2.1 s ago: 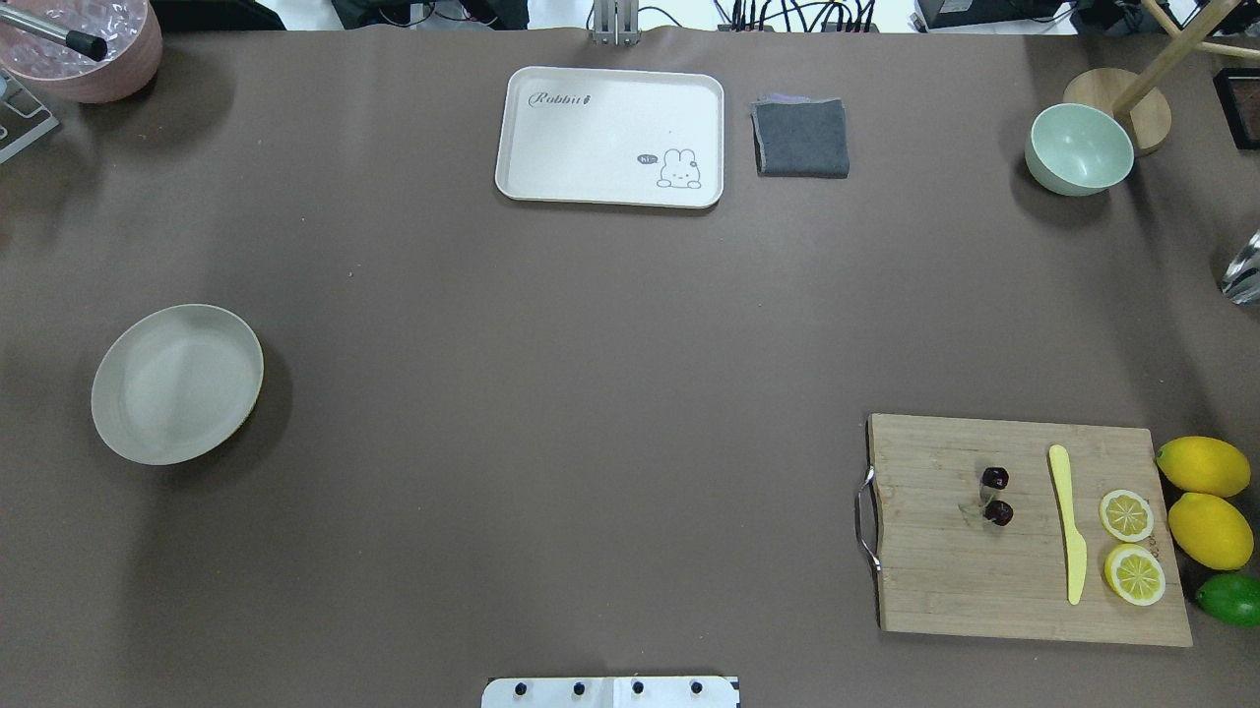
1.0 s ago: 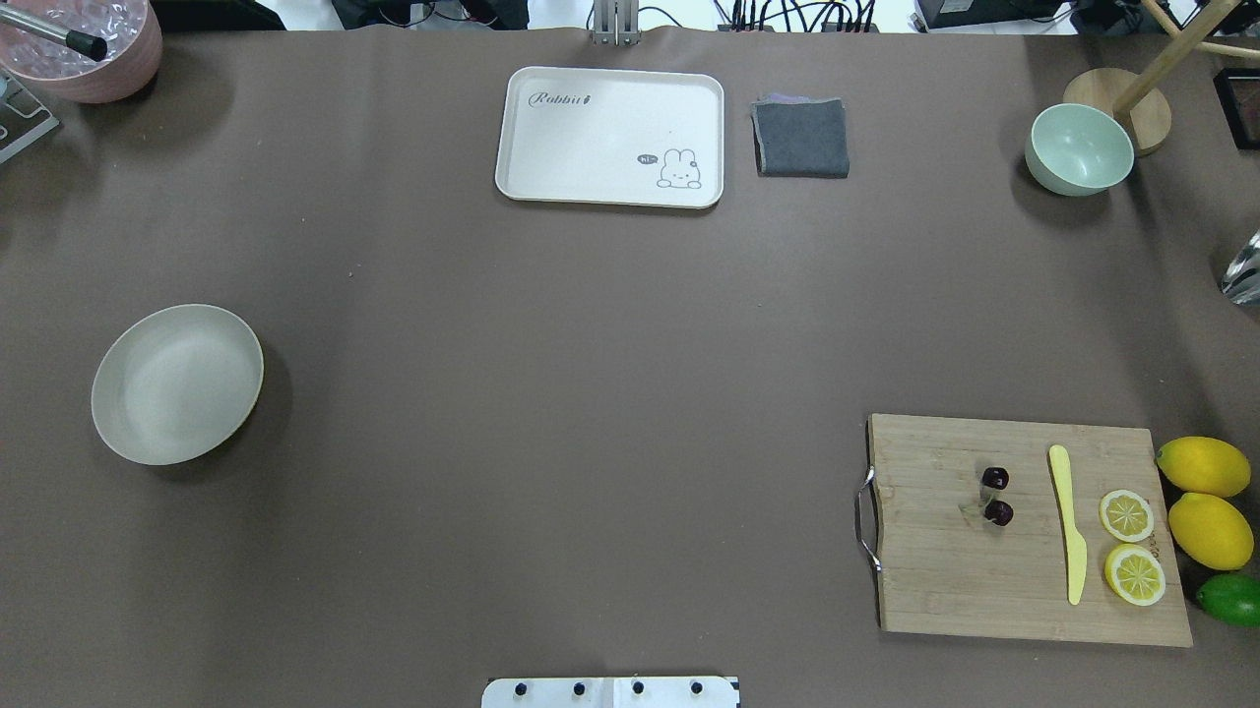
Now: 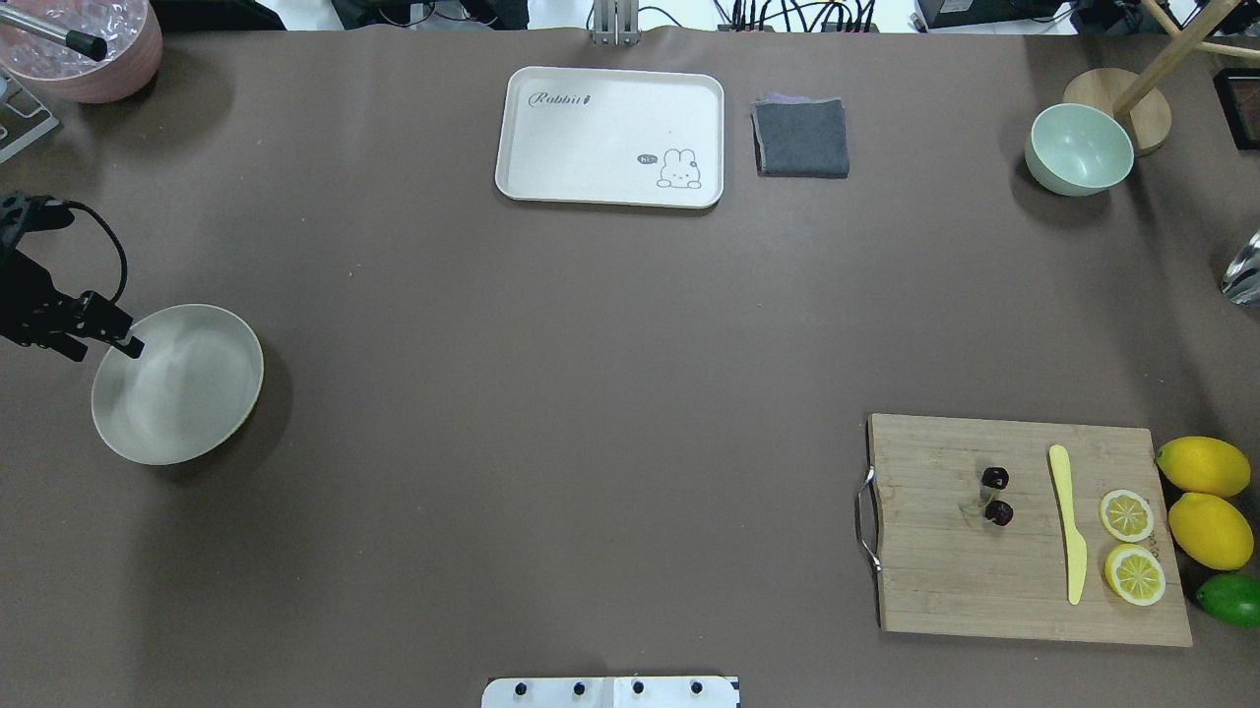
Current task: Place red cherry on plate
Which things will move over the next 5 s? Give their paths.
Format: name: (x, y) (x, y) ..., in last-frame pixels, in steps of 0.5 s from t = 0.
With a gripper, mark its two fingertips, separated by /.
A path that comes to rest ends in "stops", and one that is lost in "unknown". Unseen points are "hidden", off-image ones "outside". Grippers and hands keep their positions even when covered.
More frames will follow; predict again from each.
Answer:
round cream plate: (177, 384) (181, 380) (211, 353) (338, 315) (464, 280) (565, 351) (627, 395) stops
robot's left gripper: (83, 356)/(140, 353) (118, 366)/(128, 365) (137, 362)/(142, 361) (223, 303)/(226, 301) (399, 315)/(403, 314) (521, 402)/(525, 400) (552, 432)/(567, 424) (486, 399)/(546, 371) (262, 269)/(336, 262) (8, 240)/(82, 252) outside
robot's right gripper: outside outside outside outside outside outside (1254, 309)/outside (1237, 298)/outside (1227, 291)/outside (1227, 292)/outside (1210, 291)/outside

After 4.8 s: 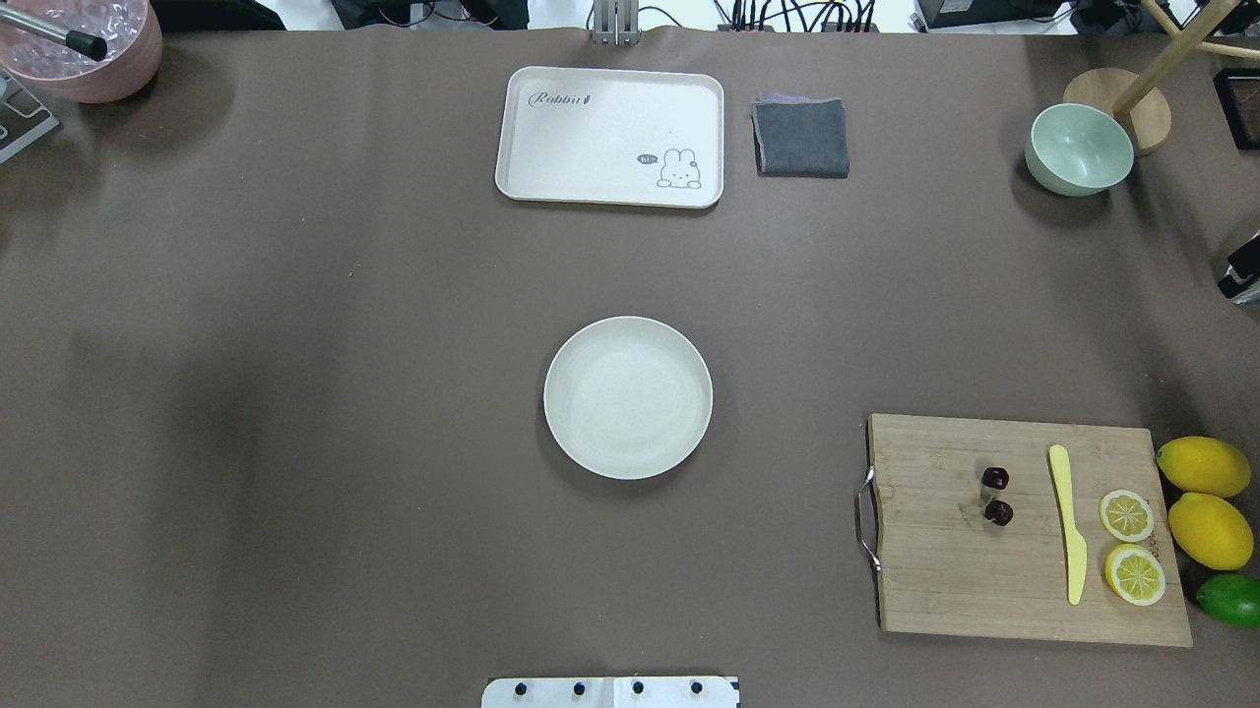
pair of dark red cherries: (994, 496) (994, 496) (994, 496) (994, 496) (994, 496) (994, 496) (990, 495) (987, 488) (928, 440) (821, 394) (682, 358)
robot's right gripper: (1223, 293)/outside (1110, 286)/(1182, 284) (953, 374)/(1031, 381) (959, 446)/(1039, 446) (965, 477)/(1044, 473) (959, 491)/(1032, 485) (954, 488)/(1009, 483) (974, 473)/(989, 472) (943, 441)/(959, 441) (827, 363)/(844, 364) (675, 341)/(691, 346)

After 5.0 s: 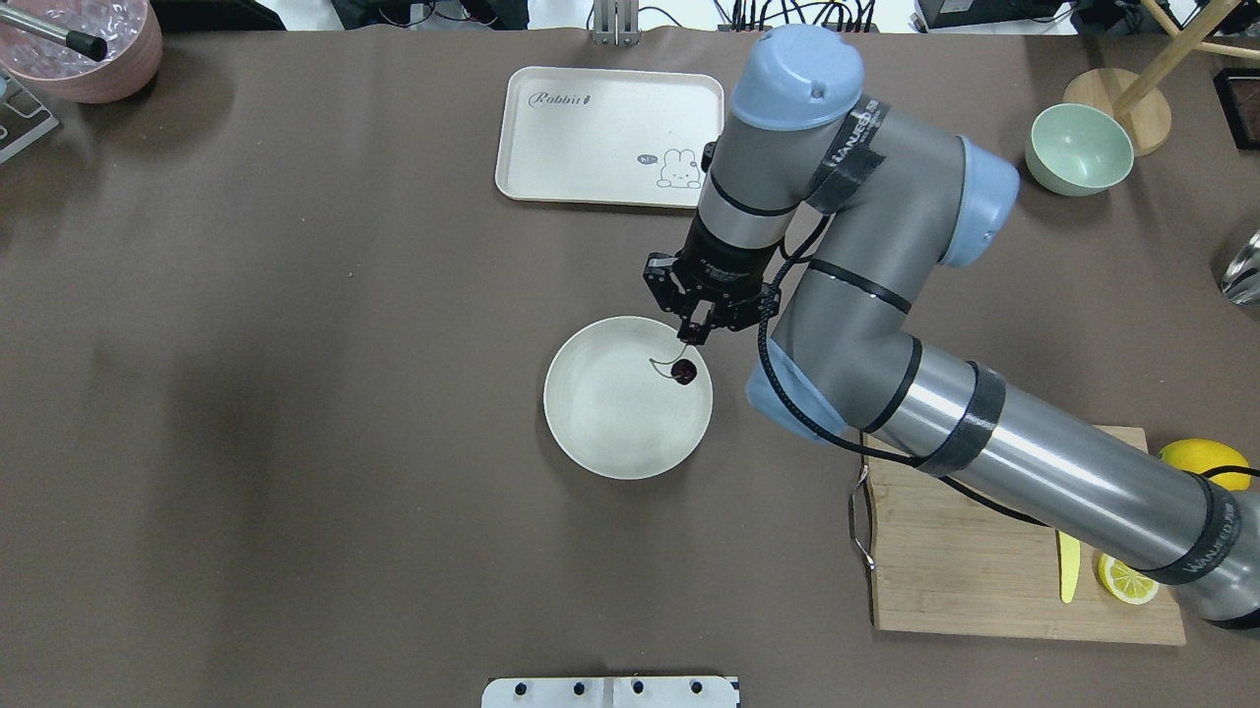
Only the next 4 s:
pair of dark red cherries: (685, 356) (654, 380) (623, 405) (614, 411) stops
robot's right gripper: (687, 337)/(703, 341) (620, 386)/(634, 391) (646, 350)/(698, 368) (842, 271)/(918, 287) (1075, 251)/(1155, 243) (1255, 255)/outside outside outside outside

